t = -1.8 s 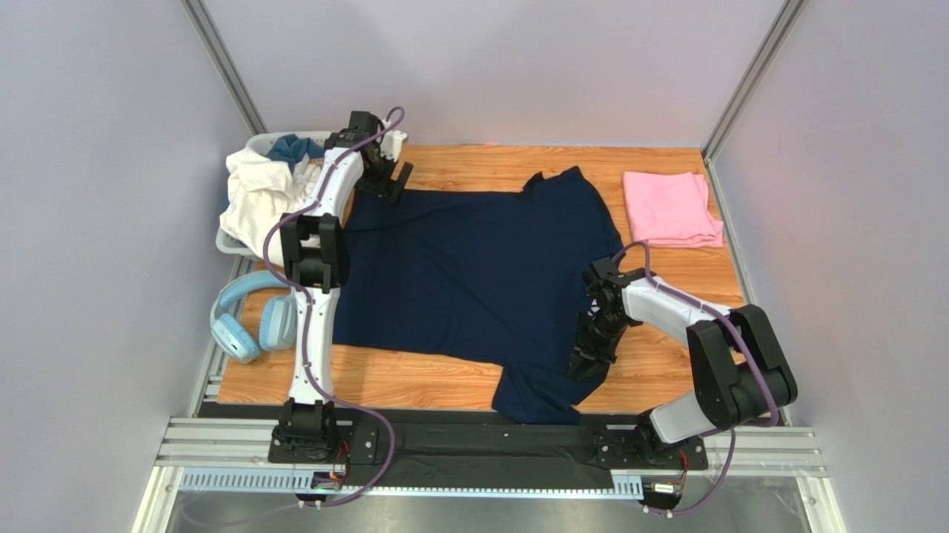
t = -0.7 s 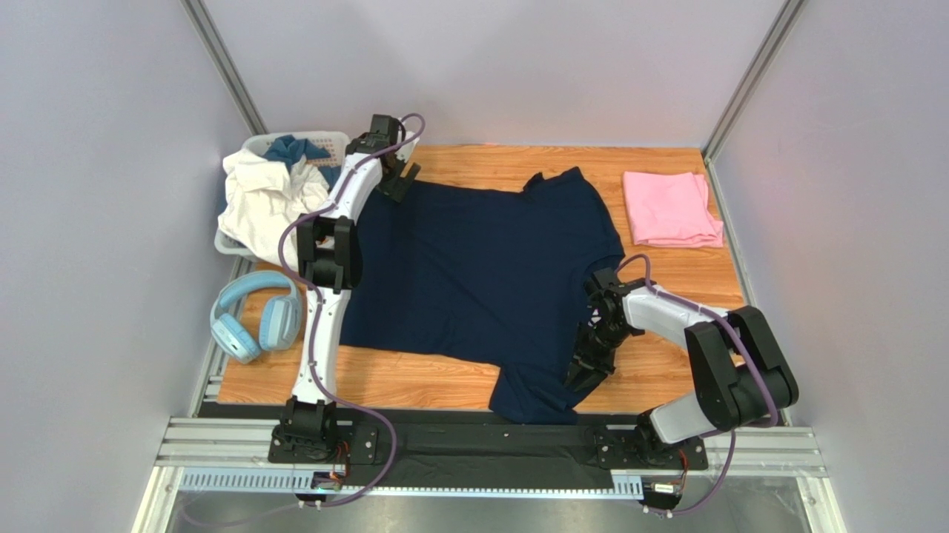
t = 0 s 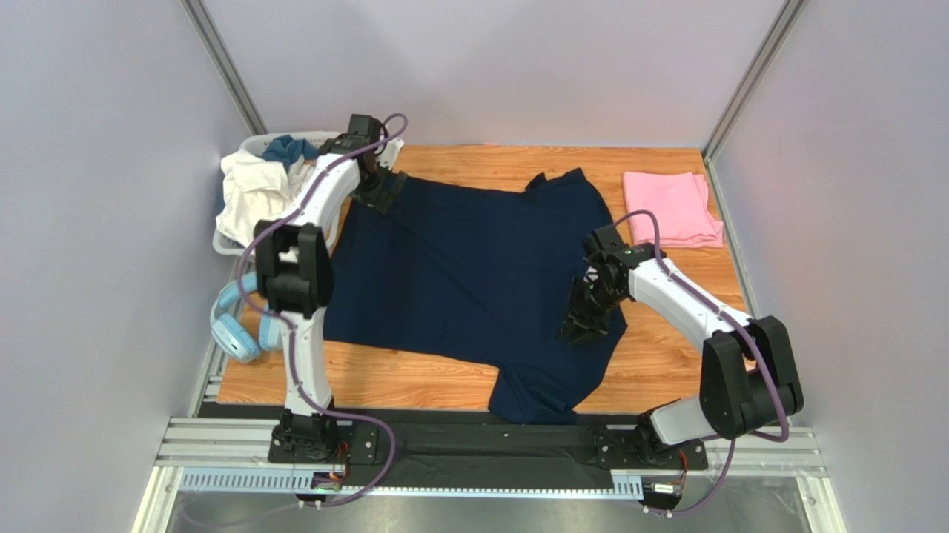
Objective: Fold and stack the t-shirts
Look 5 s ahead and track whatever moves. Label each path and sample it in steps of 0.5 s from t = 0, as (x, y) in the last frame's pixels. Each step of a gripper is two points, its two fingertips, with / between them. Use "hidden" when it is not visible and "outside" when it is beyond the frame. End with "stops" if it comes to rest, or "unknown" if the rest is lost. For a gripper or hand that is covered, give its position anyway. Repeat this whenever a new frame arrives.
robot's left gripper: (350, 196)/(383, 213) (351, 264)/(383, 281) (351, 257)/(384, 275) (361, 264)/(393, 283) (371, 286)/(401, 302) (373, 262)/(405, 278) (362, 228)/(397, 249) (377, 248)/(389, 257) (351, 210)/(390, 235) (352, 235)/(390, 259) (357, 266)/(392, 288)
robot's right gripper: (557, 340)/(567, 344) (520, 345)/(528, 349) (534, 343)/(540, 346) (543, 326)/(550, 331) (527, 287)/(534, 292) (532, 290)/(548, 303) (540, 233)/(556, 241) (547, 256)/(547, 256) (543, 250)/(581, 261) (541, 265)/(582, 276) (532, 285)/(574, 292)

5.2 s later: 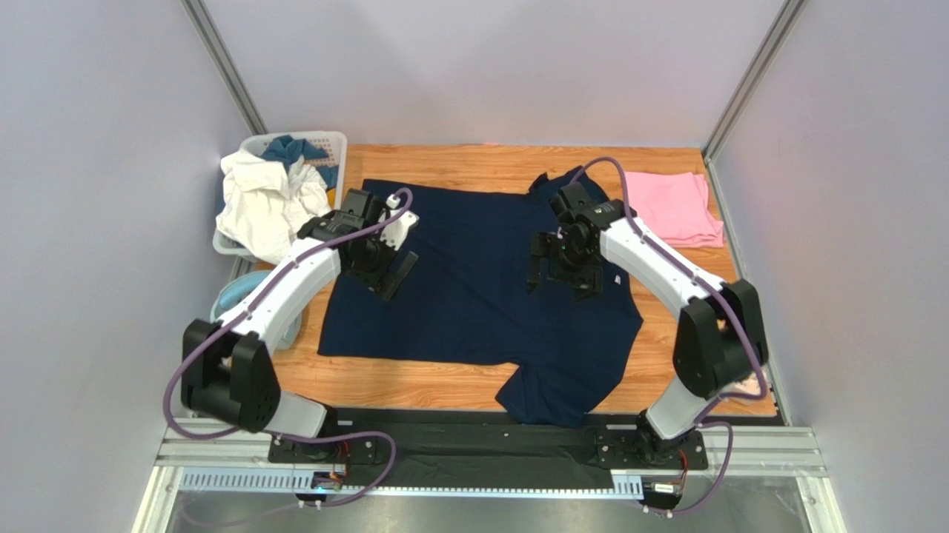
robot's left gripper: (362, 273)/(395, 295) (377, 272)/(407, 292) (370, 293)/(400, 312) (368, 296)/(398, 316) (367, 303)/(397, 323) (365, 320)/(393, 343) (368, 210)/(403, 233) (354, 227)/(390, 240) (353, 213)/(391, 227) stops
robot's right gripper: (531, 292)/(572, 299) (536, 278)/(575, 286) (545, 316)/(584, 324) (544, 319)/(583, 327) (546, 325)/(585, 333) (548, 335)/(588, 344) (537, 211)/(575, 223) (550, 231)/(585, 246) (550, 218)/(586, 233) (552, 225)/(588, 239) (553, 226)/(590, 241)

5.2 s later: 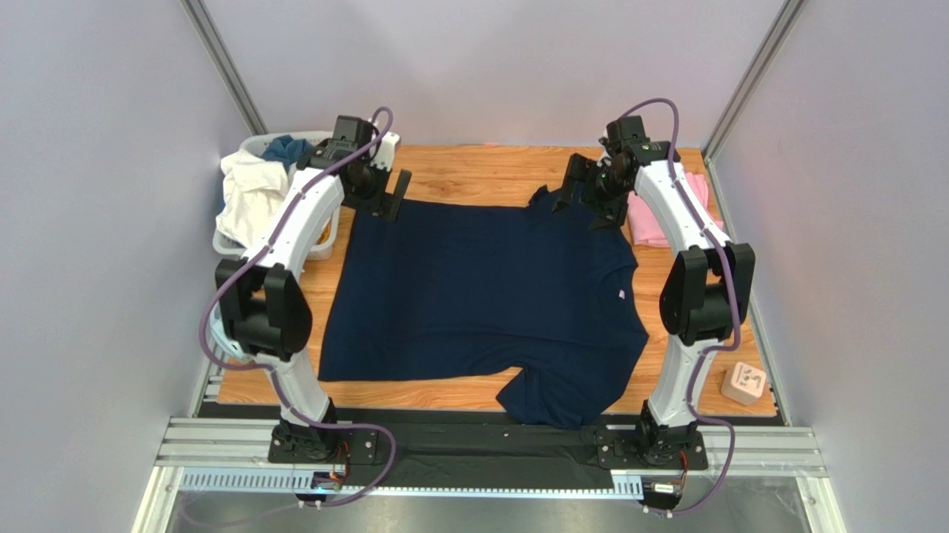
robot's left gripper: (359, 207)/(397, 219) (368, 186)/(403, 191) (378, 207)/(410, 211) (381, 209)/(412, 214) (379, 208)/(410, 215) (379, 208)/(410, 214) (367, 203)/(398, 211) (358, 191)/(391, 199) (355, 198)/(387, 206) (358, 199)/(390, 207) (365, 201)/(397, 209)
robot's right gripper: (556, 212)/(591, 227) (574, 187)/(605, 201) (574, 174)/(599, 189) (576, 165)/(597, 180) (577, 162)/(594, 177) (567, 167)/(583, 181) (567, 169)/(581, 183) (567, 169)/(581, 183) (576, 168)/(590, 182) (542, 143)/(562, 154) (540, 208)/(566, 215)

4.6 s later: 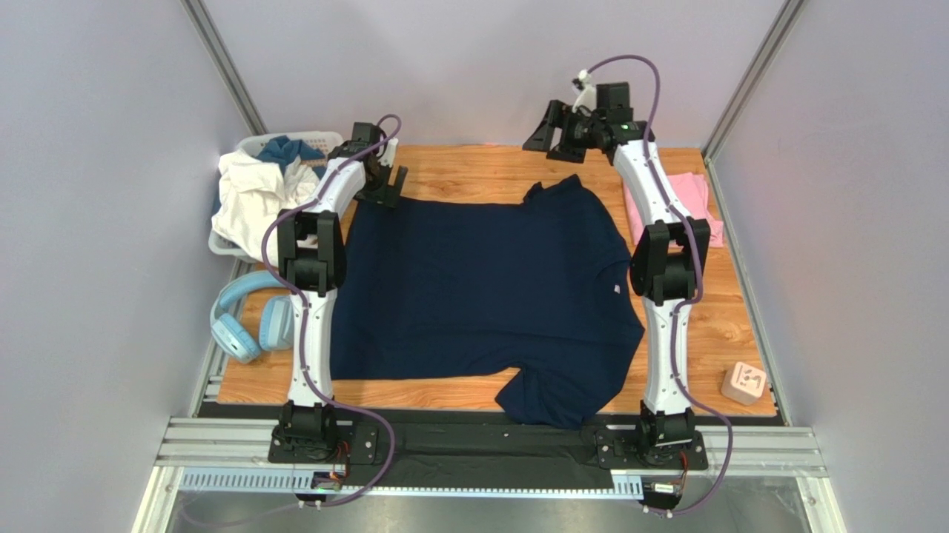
robot's left gripper: (361, 200)/(393, 208) (365, 202)/(397, 210) (366, 204)/(397, 212) (372, 207)/(403, 215) (371, 183)/(403, 190) (370, 188)/(402, 194) (373, 193)/(404, 200) (376, 193)/(406, 200) (383, 194)/(403, 198) (393, 196)/(393, 196) (389, 200)/(389, 200)
robot's right gripper: (528, 149)/(550, 157) (549, 213)/(577, 219) (566, 215)/(592, 223) (583, 211)/(607, 222) (568, 182)/(589, 193) (582, 168)/(607, 178) (583, 166)/(606, 177) (577, 169)/(594, 179) (580, 172)/(588, 177) (583, 175)/(583, 175) (580, 171)/(591, 178)

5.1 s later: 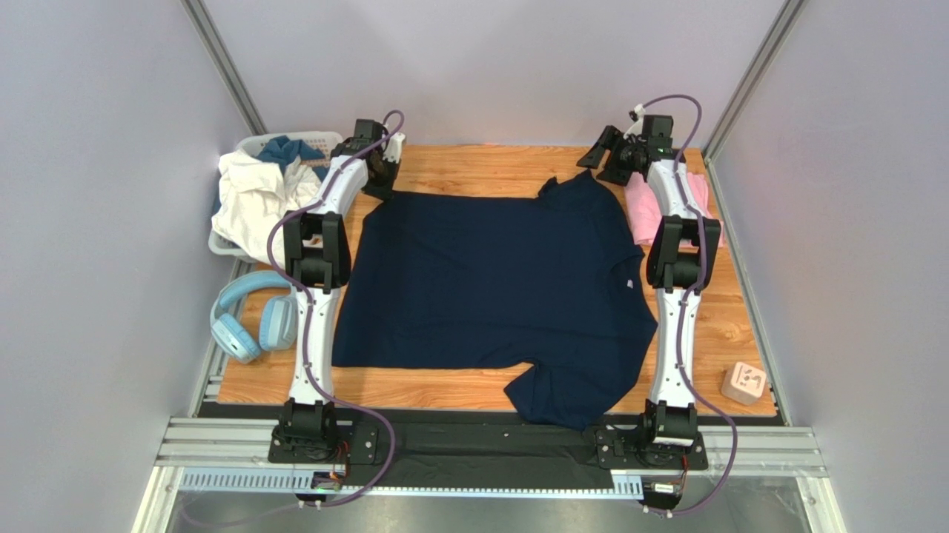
robot's left gripper: (388, 200)/(388, 200) (388, 200)/(388, 200) (390, 201)/(390, 201) (390, 203)/(390, 203) (390, 204)/(390, 204) (391, 204)/(391, 204) (391, 204)/(391, 204) (391, 204)/(391, 204) (390, 201)/(390, 201) (381, 169)/(381, 169) (378, 178)/(378, 178)
robot's right gripper: (581, 165)/(598, 177) (590, 161)/(606, 170) (577, 172)/(595, 177) (570, 173)/(588, 176) (573, 170)/(593, 173) (574, 171)/(591, 172) (571, 172)/(583, 173) (576, 179)/(576, 179) (581, 156)/(581, 156) (583, 151)/(583, 151) (587, 143)/(587, 143)

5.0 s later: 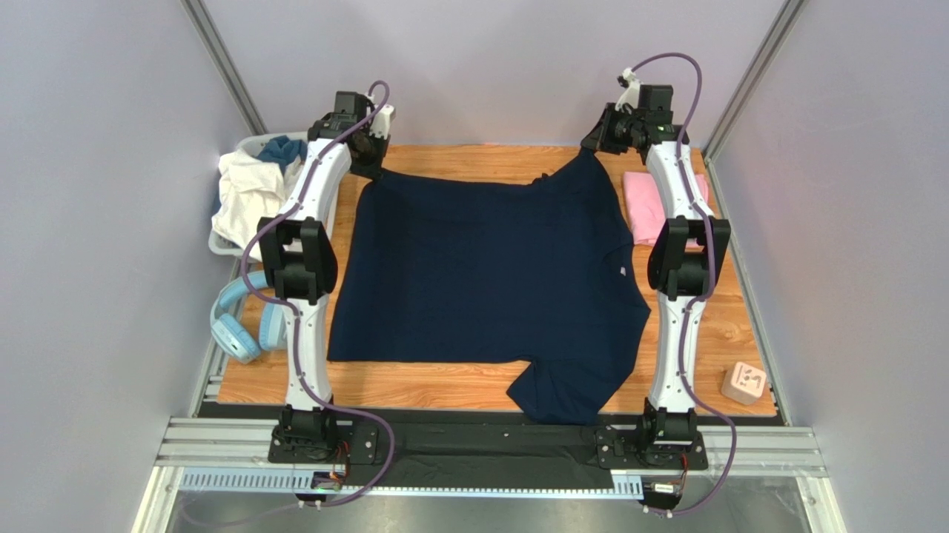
navy t-shirt: (497, 277) (495, 276) (494, 280) (494, 290) (494, 298) (494, 304) stops
robot's left gripper: (378, 178)/(378, 178) (372, 181)/(372, 181) (365, 186)/(365, 186) (367, 213)/(367, 213) (363, 220)/(363, 220) (363, 240)/(363, 240) (343, 249)/(371, 260) (352, 215)/(380, 226) (370, 238)/(393, 248) stops
robot's right gripper: (586, 145)/(586, 145) (594, 145)/(594, 145) (587, 160)/(587, 160) (580, 182)/(580, 182) (591, 218)/(591, 218) (598, 248)/(598, 248) (585, 296)/(585, 296) (590, 305)/(598, 307) (562, 259)/(567, 261) (552, 266)/(557, 268) (548, 291)/(550, 292)

